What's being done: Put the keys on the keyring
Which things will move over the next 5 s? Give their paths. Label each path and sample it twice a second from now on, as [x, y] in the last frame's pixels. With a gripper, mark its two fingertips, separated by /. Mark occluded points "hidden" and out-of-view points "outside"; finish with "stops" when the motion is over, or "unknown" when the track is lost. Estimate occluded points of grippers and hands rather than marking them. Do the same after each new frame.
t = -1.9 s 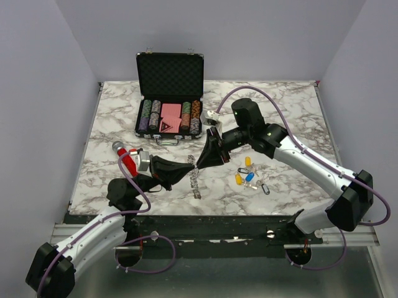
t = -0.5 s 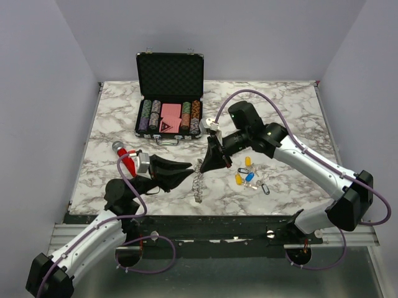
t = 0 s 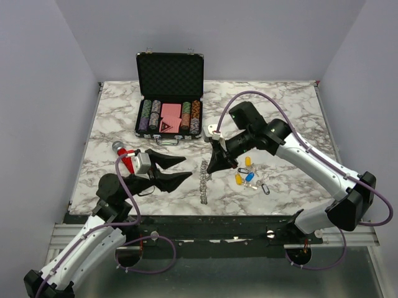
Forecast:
robot's left gripper: [186, 158]/[192, 171] [189, 157]/[195, 174] [205, 165]/[208, 177] [210, 167]/[211, 170] [210, 168]/[211, 171] [211, 171]/[211, 171] [207, 176]/[207, 176] [204, 172]/[204, 172] [200, 168]/[200, 168] stops
robot's right gripper: [207, 171]/[207, 171] [212, 171]/[212, 171] [212, 171]/[212, 171] [212, 171]/[212, 171] [212, 171]/[212, 171] [212, 171]/[212, 171] [209, 172]/[208, 169] [207, 174]/[206, 171] [205, 171]/[204, 169] [203, 168]/[202, 165] [202, 165]/[200, 162]

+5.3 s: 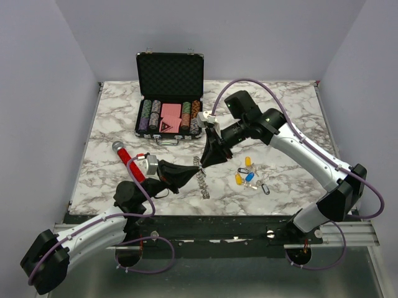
robot's left gripper: [199, 167]/[199, 167] [199, 167]/[199, 167] [199, 166]/[199, 166] [199, 167]/[199, 167] [190, 167]/[192, 171] [198, 165]/[200, 174] [203, 168]/[205, 177] [205, 169]/[205, 172] [205, 171]/[205, 171] stops
robot's right gripper: [202, 166]/[200, 163] [202, 167]/[201, 165] [200, 166]/[200, 165] [200, 166]/[200, 166] [202, 169]/[202, 169] stops

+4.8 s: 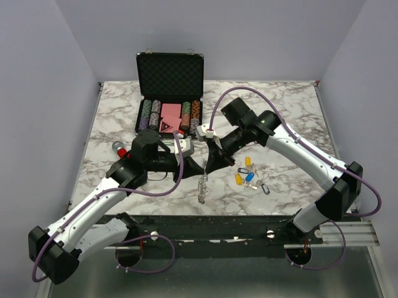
metal disc with keyrings: [203, 181] [200, 186] [200, 182] [195, 178] [194, 179] [194, 178] [194, 177] [193, 175] [193, 174] [193, 176] [192, 179]
key with blue tag: [206, 177] [201, 178] [200, 175] [199, 171] [197, 171] [197, 170] [196, 169] [196, 168] [195, 168] [195, 170] [197, 171]
robot's left gripper: [205, 172]/[205, 172] [199, 175]/[199, 175] [196, 171]/[196, 171] [193, 167]/[193, 167] [192, 166]/[192, 166] [192, 165]/[192, 165] [191, 164]/[191, 164] [191, 162]/[191, 162] [190, 163]/[190, 163] [191, 163]/[191, 163] [190, 166]/[190, 166]
robot's right gripper: [206, 171]/[206, 171] [205, 172]/[202, 165] [202, 170]/[199, 163] [200, 167]/[199, 162] [199, 165]/[198, 163] [198, 165]/[198, 165] [198, 165]/[198, 165] [198, 168]/[198, 166] [197, 167]/[196, 164] [196, 165]/[196, 165] [198, 168]/[198, 168]

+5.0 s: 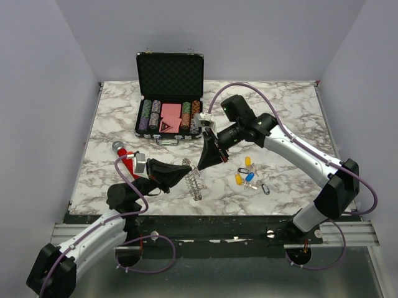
metal disc with keyrings: [192, 179] [191, 180] [192, 180] [194, 180] [192, 180] [193, 181] [207, 180] [210, 182] [209, 182] stops
key with blue tag: [197, 171] [197, 173] [197, 174] [197, 174] [196, 174] [197, 176] [208, 176] [211, 178] [212, 178] [211, 177] [209, 174]
robot's left gripper: [190, 166]/[190, 166] [192, 166]/[192, 166] [191, 167]/[191, 167] [191, 167]/[191, 167] [191, 167]/[191, 167] [189, 164]/[191, 171] [187, 157]/[195, 177] [204, 162]/[209, 179] [208, 170]/[209, 175] [209, 172]/[209, 172] [206, 173]/[206, 173]
robot's right gripper: [198, 168]/[198, 168] [197, 170]/[197, 170] [197, 170]/[195, 167] [196, 168]/[194, 164] [195, 171]/[194, 169] [195, 171]/[195, 171] [206, 172]/[206, 172] [210, 174]/[210, 174] [210, 173]/[210, 173] [210, 173]/[210, 173] [210, 175]/[208, 169]

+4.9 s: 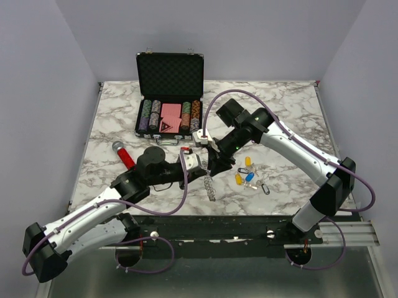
metal disc with keyrings: [208, 181] [204, 175] [200, 172] [197, 171] [196, 170] [195, 170] [202, 171] [207, 172] stops
key with blue tag: [210, 175] [205, 169] [203, 165] [202, 162] [201, 162] [201, 162] [205, 163] [208, 164] [210, 165] stops
robot's left gripper: [208, 173]/[208, 173] [201, 169]/[201, 169] [196, 159]/[196, 159] [197, 157]/[197, 157] [196, 156]/[196, 156] [195, 156]/[195, 156] [180, 151]/[187, 167] [192, 155]/[201, 171] [199, 159]/[204, 170] [202, 161]/[207, 169] [205, 162]/[208, 167]
robot's right gripper: [210, 175]/[208, 170] [207, 163]/[203, 154] [200, 156]/[196, 148] [199, 157]/[195, 151] [198, 159]/[196, 154] [197, 156]/[197, 156] [200, 158]/[200, 158] [205, 163]/[205, 163] stops

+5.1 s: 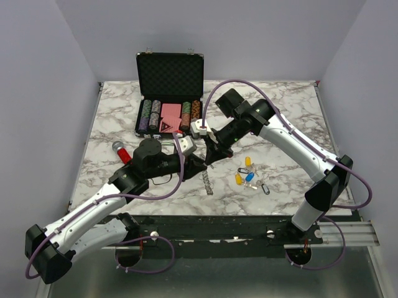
metal disc with keyrings: [206, 175] [202, 174] [196, 176] [190, 178] [189, 176] stops
key with blue tag: [211, 167] [211, 168] [205, 167] [199, 166] [198, 166] [197, 165] [195, 165] [192, 165] stops
robot's left gripper: [206, 163]/[208, 167] [207, 166]/[207, 166] [194, 167]/[194, 167] [192, 164]/[192, 164] [193, 163]/[193, 163] [192, 162]/[192, 162] [191, 162]/[191, 162] [187, 162]/[187, 162] stops
robot's right gripper: [206, 164]/[206, 164] [206, 166]/[205, 162] [206, 162]/[202, 152] [200, 155]/[195, 146] [192, 159]/[190, 155] [191, 158]/[190, 157] [191, 159]/[191, 159] [191, 159]/[191, 159] [193, 161]/[193, 161] [195, 160]/[191, 151] [191, 161]/[189, 158]

